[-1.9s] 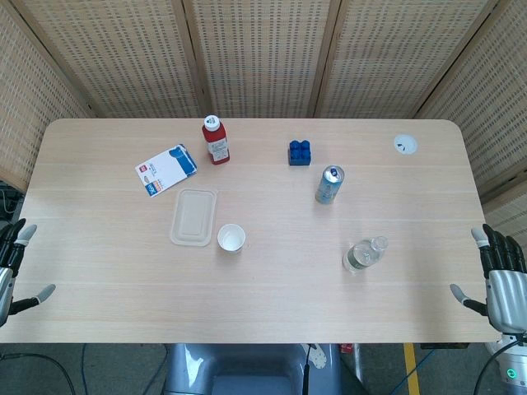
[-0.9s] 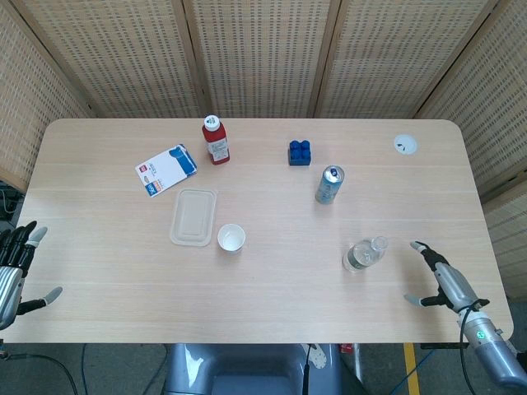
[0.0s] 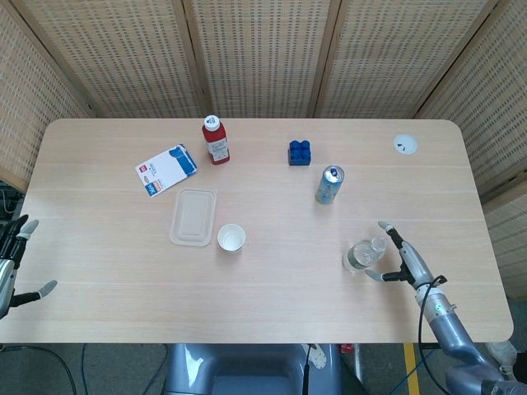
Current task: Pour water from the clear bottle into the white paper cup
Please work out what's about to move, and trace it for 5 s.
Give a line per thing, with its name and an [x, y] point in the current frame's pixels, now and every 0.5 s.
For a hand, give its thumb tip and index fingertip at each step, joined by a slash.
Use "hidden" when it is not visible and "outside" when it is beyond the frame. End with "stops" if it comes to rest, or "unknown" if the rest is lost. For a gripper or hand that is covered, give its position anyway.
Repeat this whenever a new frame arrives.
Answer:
clear plastic bottle: [363, 254] [362, 253] [359, 251] [357, 246] [341, 238] [312, 226] [289, 222] [284, 221] [283, 220] [283, 218] [284, 215]
left robot hand: [55, 282]/[37, 221] [55, 281]/[36, 219] [54, 279]/[35, 218] [54, 279]/[35, 218] [52, 278]/[31, 216] [50, 275]/[28, 214] stops
right robot hand: [366, 272]/[380, 223] [354, 265]/[369, 218] [343, 258]/[358, 216] [344, 250]/[350, 232] [329, 247]/[333, 222] [306, 240]/[303, 215] [282, 235]/[275, 212] [280, 231]/[270, 210] [278, 229]/[267, 208] stops

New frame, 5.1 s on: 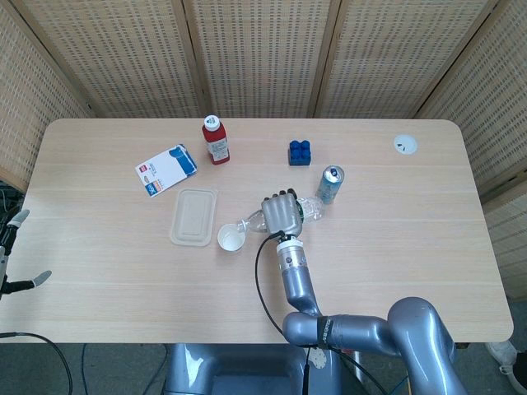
clear plastic bottle: [284, 215] [285, 213] [286, 212] [286, 211] [285, 214] [301, 214] [315, 225] [303, 235] [301, 241] [302, 243] [308, 244]
left robot hand: [50, 272]/[28, 211] [52, 272]/[30, 211] [53, 273]/[31, 211] [53, 273]/[31, 211] [53, 274]/[32, 212] [54, 277]/[34, 215] [57, 279]/[39, 216] [55, 276]/[36, 215] [55, 276]/[35, 215] [56, 277]/[37, 216] [58, 279]/[40, 217]
right robot hand: [278, 225]/[265, 207] [278, 225]/[265, 206] [279, 224]/[265, 205] [279, 224]/[267, 204] [280, 226]/[271, 201] [290, 227]/[291, 202] [301, 233]/[307, 210] [289, 242]/[291, 222] [288, 248]/[287, 225] [288, 254]/[294, 205] [304, 260]/[306, 207]

